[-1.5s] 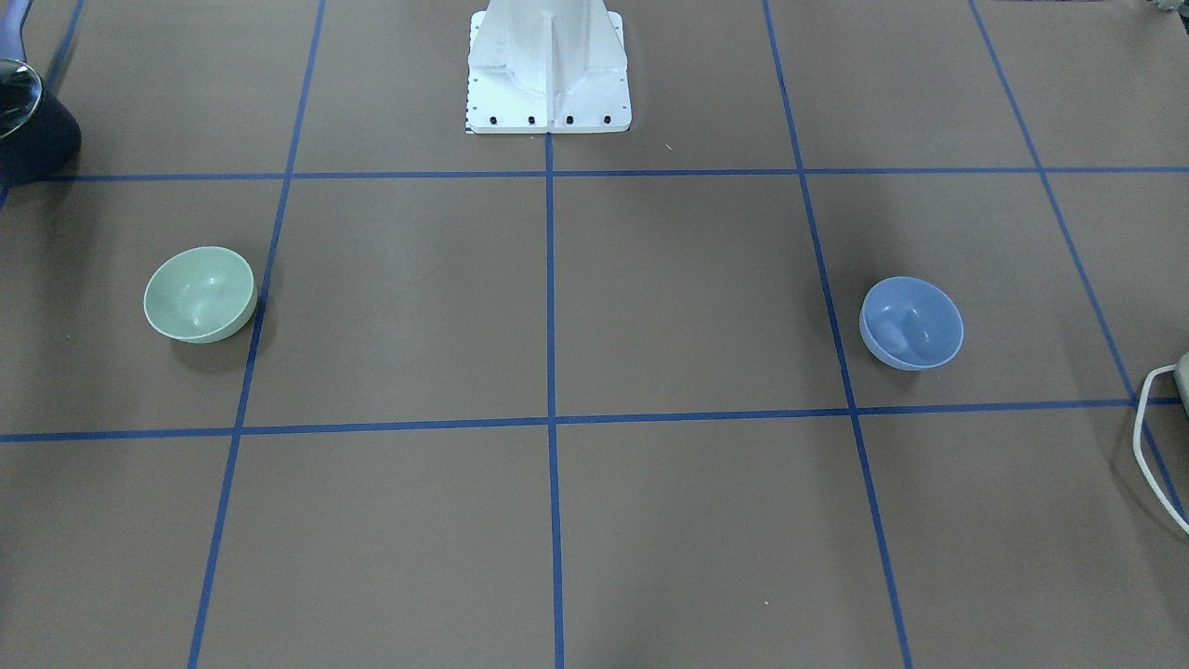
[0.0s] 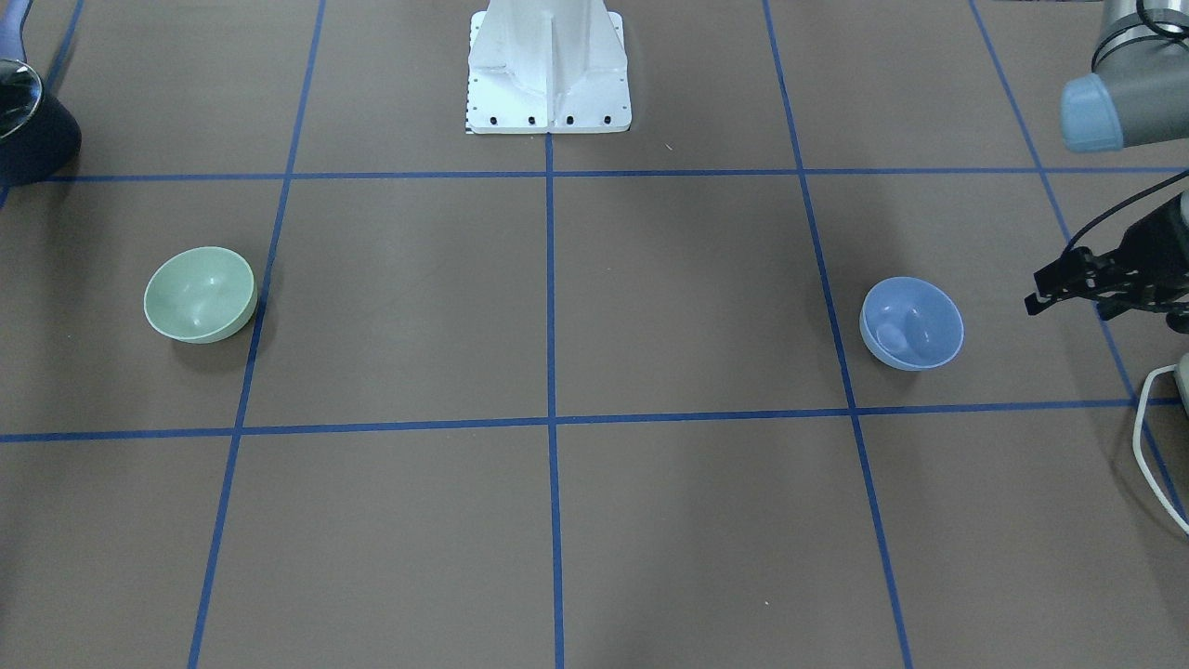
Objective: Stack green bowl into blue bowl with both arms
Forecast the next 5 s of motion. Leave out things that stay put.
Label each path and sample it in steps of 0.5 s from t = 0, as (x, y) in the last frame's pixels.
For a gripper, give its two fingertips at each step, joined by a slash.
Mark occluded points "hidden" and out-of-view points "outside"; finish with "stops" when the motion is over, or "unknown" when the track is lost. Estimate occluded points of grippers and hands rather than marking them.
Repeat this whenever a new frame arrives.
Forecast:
blue bowl: (910, 323) (910, 323) (910, 323) (910, 323) (909, 323) (908, 323) (900, 323) (871, 325) (815, 328) (759, 331) (644, 307)
robot's left gripper: (1097, 314)/(1029, 308) (1035, 320)/(972, 315) (1014, 313)/(955, 308) (984, 317)/(930, 311) (966, 319)/(929, 316) (953, 319)/(927, 317) (942, 320)/(932, 320) (931, 325)/(928, 325) (899, 319)/(897, 319) (804, 322)/(802, 322) (675, 298)/(672, 299)
robot's right gripper: outside outside outside outside outside outside (2, 300)/outside (8, 304)/outside (10, 306)/outside (20, 313)/outside (50, 323)/outside

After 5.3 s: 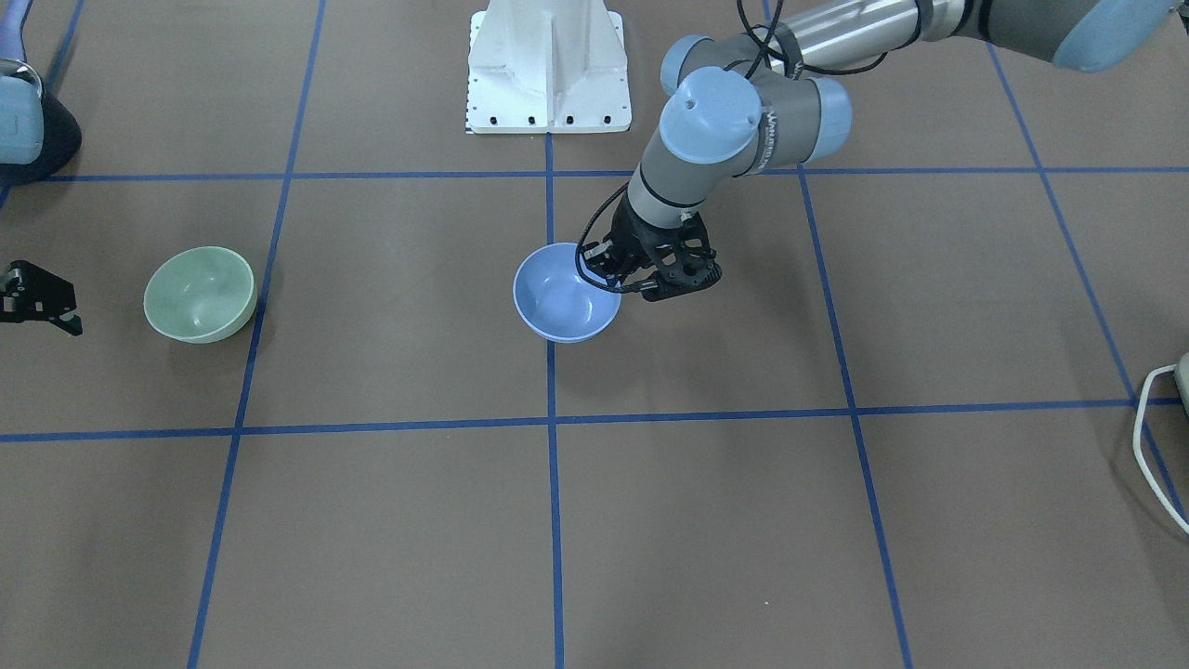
blue bowl: (567, 292) (548, 297) stops
green bowl: (199, 294) (199, 294) (199, 294) (199, 294) (199, 294) (199, 294) (199, 294) (199, 294) (203, 289) (210, 286) (232, 293)
robot's left gripper: (616, 281)/(613, 281) (587, 284)/(585, 285) (593, 290)/(590, 290) (599, 290)/(577, 294) (656, 300)/(594, 309) (690, 315)/(627, 324) (698, 318)/(634, 328) (703, 320)/(639, 330) (710, 322)/(646, 331) (713, 324)/(650, 333) (725, 328)/(661, 337)
robot's right gripper: (76, 326)/outside (117, 318)/(35, 349) (120, 317)/(39, 348) (127, 315)/(51, 346) (126, 310)/(76, 332) (147, 299)/(95, 324) (170, 291)/(119, 317) (187, 295)/(144, 318) (175, 312)/(172, 314) (176, 314)/(173, 316) (185, 324)/(182, 326)

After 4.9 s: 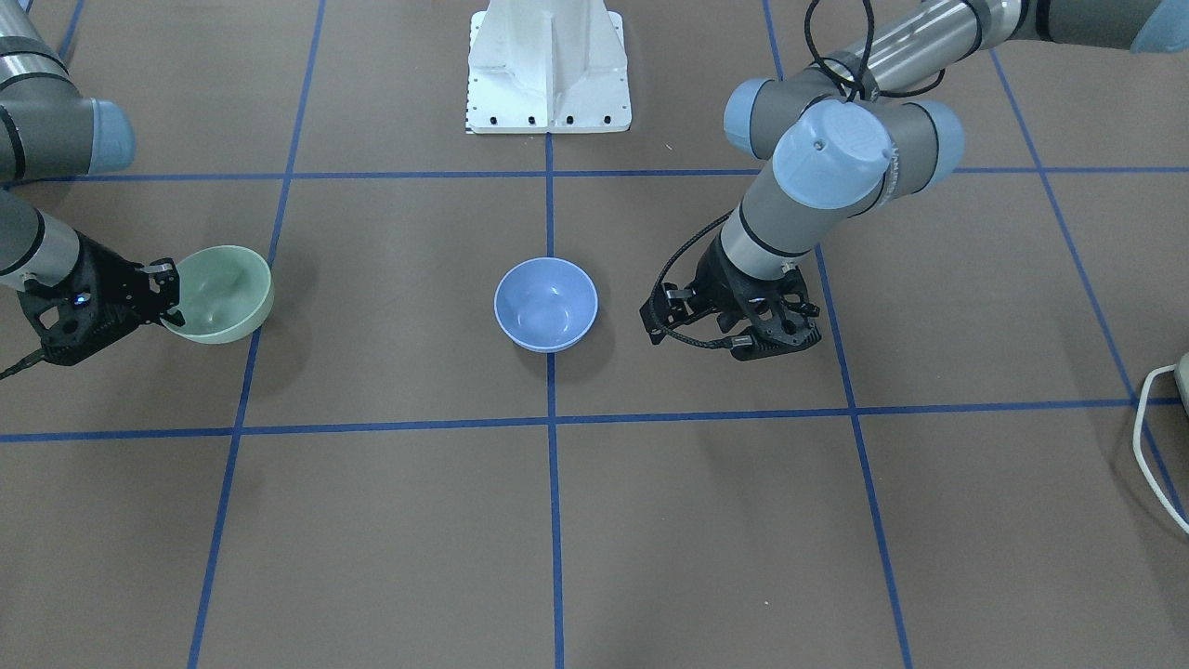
green bowl: (215, 294) (317, 291) (419, 289) (521, 286) (551, 290) (553, 293) (552, 296) stops
robot's left gripper: (720, 327)/(656, 335) (776, 337)/(711, 342) (859, 352)/(793, 350) (913, 357)/(847, 351) (920, 357)/(855, 351) (921, 357)/(855, 352) (920, 358)/(855, 352) (921, 358)/(855, 353) (921, 358)/(856, 353) (923, 358)/(857, 353) (937, 362)/(870, 357)
robot's right gripper: (181, 323)/(178, 325) (246, 332)/(242, 334) (372, 319)/(368, 320) (473, 304)/(469, 305) (507, 305)/(503, 306) (506, 307)/(503, 308) (506, 312)/(502, 313) (508, 313)/(502, 314) (528, 306)/(481, 320) (531, 311)/(466, 333) (521, 332)/(454, 357)

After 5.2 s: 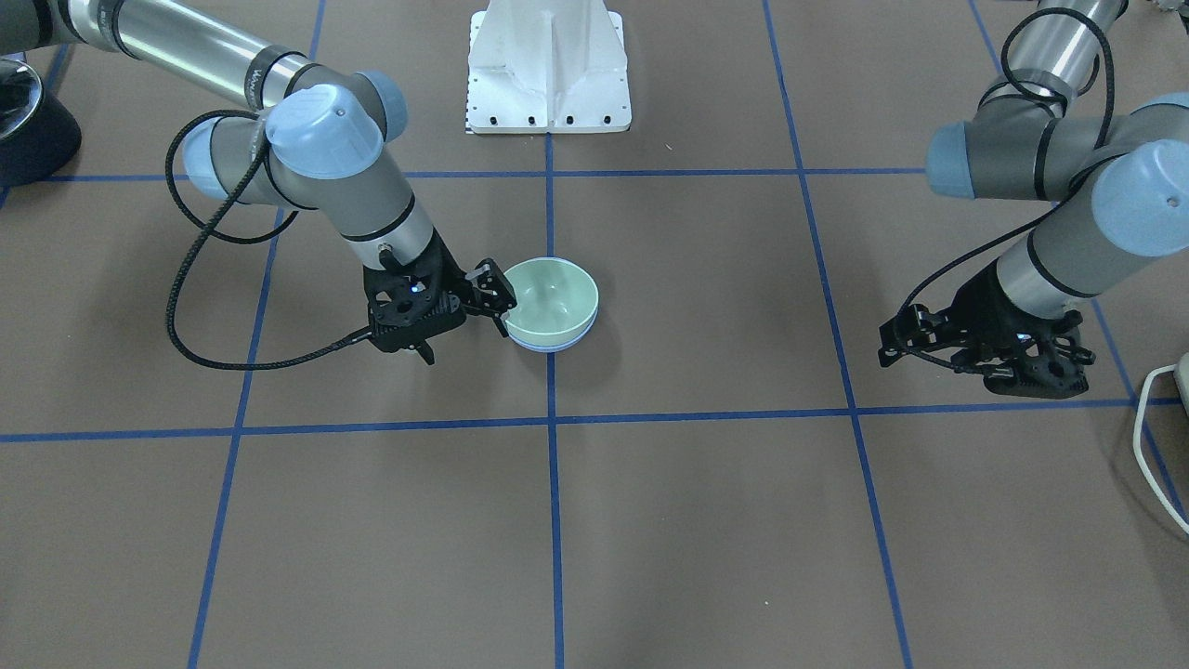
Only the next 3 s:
robot's left gripper: (950, 366)/(882, 359) (1047, 374)/(973, 362) (1153, 371)/(1075, 354) outside/(1146, 324) outside/(1155, 310) stops
robot's right gripper: (503, 333)/(435, 359) (377, 333)/(302, 352) (244, 323)/(159, 331) (78, 297)/outside outside outside outside

